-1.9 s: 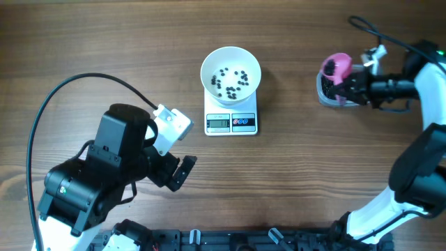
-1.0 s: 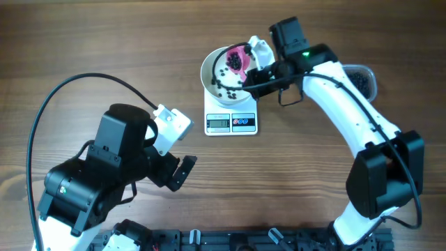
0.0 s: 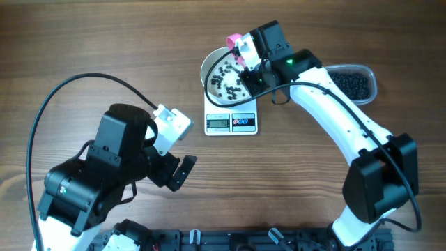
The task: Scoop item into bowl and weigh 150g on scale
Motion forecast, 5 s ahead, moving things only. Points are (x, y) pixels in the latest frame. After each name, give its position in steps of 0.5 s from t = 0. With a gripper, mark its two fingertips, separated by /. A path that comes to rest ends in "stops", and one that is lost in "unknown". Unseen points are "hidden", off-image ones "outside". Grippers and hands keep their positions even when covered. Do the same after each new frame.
pink scoop: (239, 51) (234, 43) (238, 41) (237, 43) (235, 45) (238, 47) (240, 48) (255, 40) (295, 44) (342, 53) (348, 77)
robot's right gripper: (248, 76)/(248, 75) (247, 71)/(248, 71) (253, 65)/(253, 65) (253, 67)/(254, 67) (251, 69)/(252, 69) (255, 71)/(255, 71) (258, 72)/(258, 72) (269, 72)/(269, 72) (305, 80)/(305, 80) (347, 81)/(348, 81) (347, 96)/(348, 96)

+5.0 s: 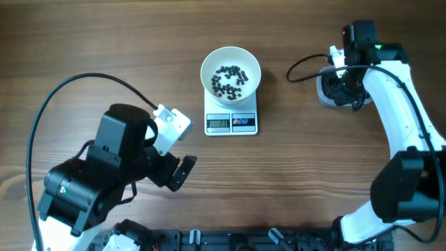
pink scoop: (348, 77) (351, 80) (353, 81) (363, 82) (359, 82) (351, 84) (344, 85) (347, 86) (356, 86) (332, 71) (299, 69)
robot's right gripper: (347, 96)/(348, 96) (346, 105)/(347, 105) (356, 104)/(356, 104) (368, 108)/(368, 108) (357, 108)/(357, 108) (343, 111)/(343, 111) (337, 113)/(337, 113) (339, 110)/(339, 110) (350, 109)/(350, 109) (330, 96)/(330, 96) (275, 88)/(275, 88)

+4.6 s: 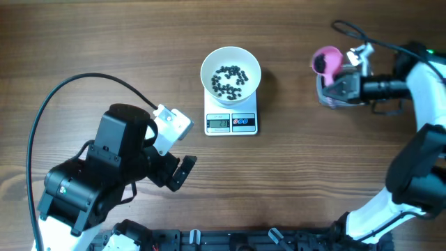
pink scoop: (328, 68) (292, 70) (256, 71) (249, 70) (250, 68) (271, 68) (325, 72) (356, 77) (349, 90) (353, 89) (353, 89)
robot's right gripper: (320, 91)/(320, 91) (268, 94)/(268, 94) (262, 99)/(263, 99) (264, 94)/(264, 94) (267, 91)/(267, 91) (267, 88)/(267, 87) (327, 93)/(327, 93) (360, 101)/(360, 101) (348, 108)/(349, 108) (336, 94)/(353, 96) (368, 95)/(387, 118)

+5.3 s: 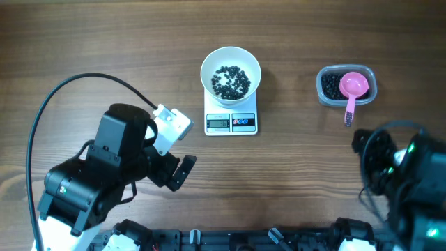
pink scoop: (353, 89) (353, 89) (353, 89) (353, 89) (353, 89) (353, 89) (353, 89) (353, 89) (352, 88) (350, 87) (355, 70)
robot's right gripper: (357, 133)/(368, 158) (343, 128)/(340, 153) (351, 126)/(344, 147) (349, 119)/(342, 138) (346, 112)/(339, 128) (349, 110)/(343, 123) (350, 111)/(346, 119) (350, 111)/(348, 115) (349, 113)/(349, 113) (347, 110)/(347, 110) (347, 106)/(347, 107)

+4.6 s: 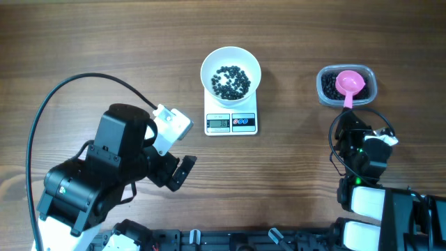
pink scoop: (349, 87) (357, 66) (364, 45) (376, 17) (395, 36) (371, 69) (360, 80) (361, 85) (356, 86) (348, 86) (348, 86)
robot's right gripper: (346, 110)/(346, 110) (346, 107)/(345, 108) (354, 95)/(353, 95) (378, 45)/(378, 45) (403, 60)/(404, 60) (381, 79)/(382, 79) (362, 83)/(363, 83) (366, 83)/(366, 83) (352, 86)/(352, 86) (340, 88)/(340, 88) (346, 88)/(346, 88)

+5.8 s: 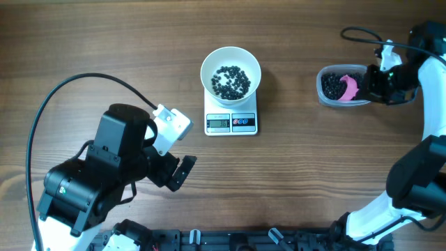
pink scoop: (350, 87) (351, 89) (349, 89) (352, 89) (360, 88) (351, 75) (328, 48) (268, 53) (253, 57) (255, 54) (254, 53)
robot's right gripper: (358, 96)/(358, 96) (360, 102)/(360, 102) (356, 104)/(356, 104) (361, 103)/(361, 103) (369, 102)/(369, 102) (363, 91)/(363, 91) (341, 72)/(341, 72) (285, 75)/(285, 75) (268, 78)/(269, 78) stops

